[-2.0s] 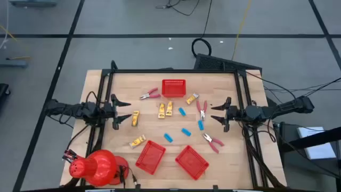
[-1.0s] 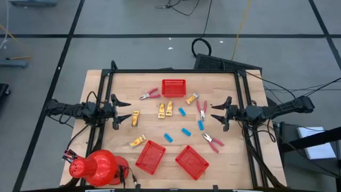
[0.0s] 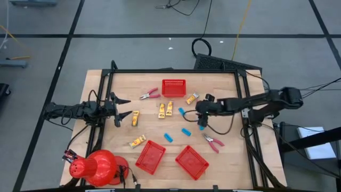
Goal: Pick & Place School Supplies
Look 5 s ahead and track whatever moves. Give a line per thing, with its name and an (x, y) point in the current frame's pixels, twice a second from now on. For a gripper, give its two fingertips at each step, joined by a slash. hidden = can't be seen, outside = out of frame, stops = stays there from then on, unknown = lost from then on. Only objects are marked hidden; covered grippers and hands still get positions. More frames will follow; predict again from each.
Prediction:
pink-handled pliers: hidden hidden (202, 110) (202, 110) (197, 110) (190, 110) (180, 89) (172, 85) (173, 88) (173, 90) (173, 91)
robot's left gripper: (131, 102)/(133, 111) (131, 102)/(133, 111) (131, 102)/(133, 111) (131, 102)/(133, 111) (131, 102)/(133, 111) (131, 102)/(133, 112) (131, 102)/(133, 112) (131, 103)/(133, 112) (131, 102)/(133, 112) (132, 103)/(134, 112) (141, 97)/(145, 106)
robot's right gripper: (196, 113)/(198, 107) (198, 108)/(201, 102) (196, 109)/(198, 104) (195, 111)/(197, 107) (192, 118)/(193, 117) (185, 111)/(185, 110) (172, 90)/(173, 89) (166, 87)/(167, 86) (170, 87)/(170, 85) (168, 92)/(170, 84) (177, 105)/(177, 97)

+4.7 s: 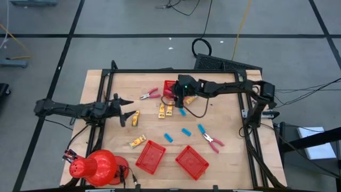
pink-handled pliers: (150, 94) (150, 94) (150, 94) (151, 94) (151, 94) (161, 90) (172, 86) (176, 89) (179, 91) stops
robot's left gripper: (134, 102)/(137, 111) (147, 94)/(150, 102) (154, 91)/(156, 99) (153, 92)/(155, 97) (152, 93)/(153, 94) (171, 88)/(171, 90) (179, 88)/(179, 90) (182, 89)/(182, 91) (180, 81)/(181, 91) (170, 84)/(171, 94) (159, 87)/(161, 97)
robot's right gripper: (169, 96)/(170, 88) (186, 111)/(186, 103) (198, 119)/(198, 111) (199, 121)/(199, 113) (198, 121)/(199, 114) (197, 121)/(198, 114) (197, 121)/(198, 114) (198, 121)/(198, 114) (198, 118)/(199, 111) (197, 109)/(197, 101) (193, 103)/(193, 95)

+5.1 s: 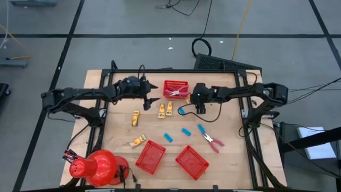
yellow glue tube: (192, 99) hidden hidden hidden hidden (190, 148) (191, 158) (191, 163) stops
robot's left gripper: (158, 88)/(160, 99) (157, 90)/(159, 101) (157, 91)/(159, 102) (157, 91)/(159, 102) (157, 92)/(158, 103) (156, 92)/(158, 102) (156, 92)/(158, 102) (156, 92)/(158, 102) (155, 92)/(158, 103) (145, 102)/(150, 110) (134, 114)/(142, 120)
robot's right gripper: (193, 103)/(193, 95) (190, 102)/(189, 95) (191, 103)/(191, 102) (194, 112)/(194, 111) (192, 125)/(192, 124) (191, 148)/(191, 147) (193, 163)/(193, 163) (194, 164)/(194, 161) (191, 160)/(189, 151) (191, 131)/(192, 122) (196, 130)/(198, 122)

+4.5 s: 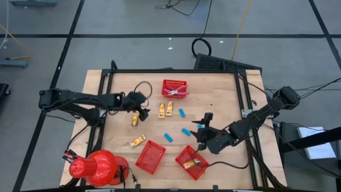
yellow glue tube: (135, 118) (137, 119) (139, 120) (141, 121) (151, 118) (165, 122) (178, 135) (189, 152) (194, 159) stops
robot's left gripper: (145, 102)/(150, 110) (134, 114)/(142, 120) (134, 118)/(142, 124) (139, 119)/(141, 121) (147, 115)/(148, 117) (167, 119)/(168, 122) (178, 134)/(178, 137) (190, 152)/(189, 154) (194, 158)/(193, 160) (195, 157)/(191, 164) (192, 138)/(189, 148)
robot's right gripper: (191, 131)/(192, 122) (196, 130)/(198, 122) (196, 133)/(198, 124) (196, 133)/(197, 125) (194, 134)/(195, 125) (192, 137)/(192, 129) (191, 131)/(193, 122) (194, 123)/(197, 115) stops

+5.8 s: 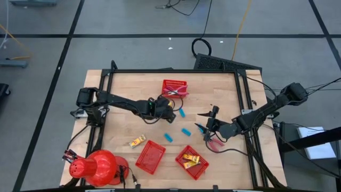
yellow glue tube: hidden hidden hidden hidden (168, 110) (168, 121) (174, 138) (183, 149) (188, 156) (191, 159) (188, 160)
robot's left gripper: (163, 105)/(170, 110) (159, 109)/(167, 114) (161, 109)/(168, 113) (162, 110)/(166, 112) (161, 111)/(162, 112) (163, 113)/(165, 115) (176, 135)/(176, 138) (181, 149)/(180, 152) (188, 159)/(186, 161) (190, 158)/(188, 161) (192, 151)/(187, 161)
robot's right gripper: (195, 123)/(197, 114) (195, 123)/(197, 115) (195, 124)/(197, 115) (195, 124)/(197, 115) (195, 124)/(197, 115) (195, 125)/(197, 117) (195, 133)/(195, 124) (195, 130)/(196, 121) (194, 126)/(195, 118) stops

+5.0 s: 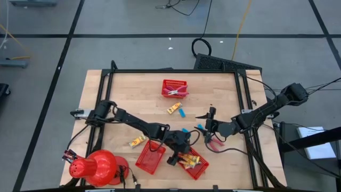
yellow glue tube: (174, 108) (174, 108) (174, 108) hidden hidden hidden (179, 117) (184, 140) (188, 154) (189, 155) (190, 155)
robot's left gripper: (192, 151)/(187, 161) (176, 115)/(177, 124) (175, 104)/(179, 113) (171, 106)/(175, 113) (172, 108)/(173, 111) (172, 111)/(172, 113) (174, 115)/(175, 117) (181, 138)/(181, 141) (186, 150)/(185, 153) (188, 155)/(187, 157) (189, 151)/(186, 158)

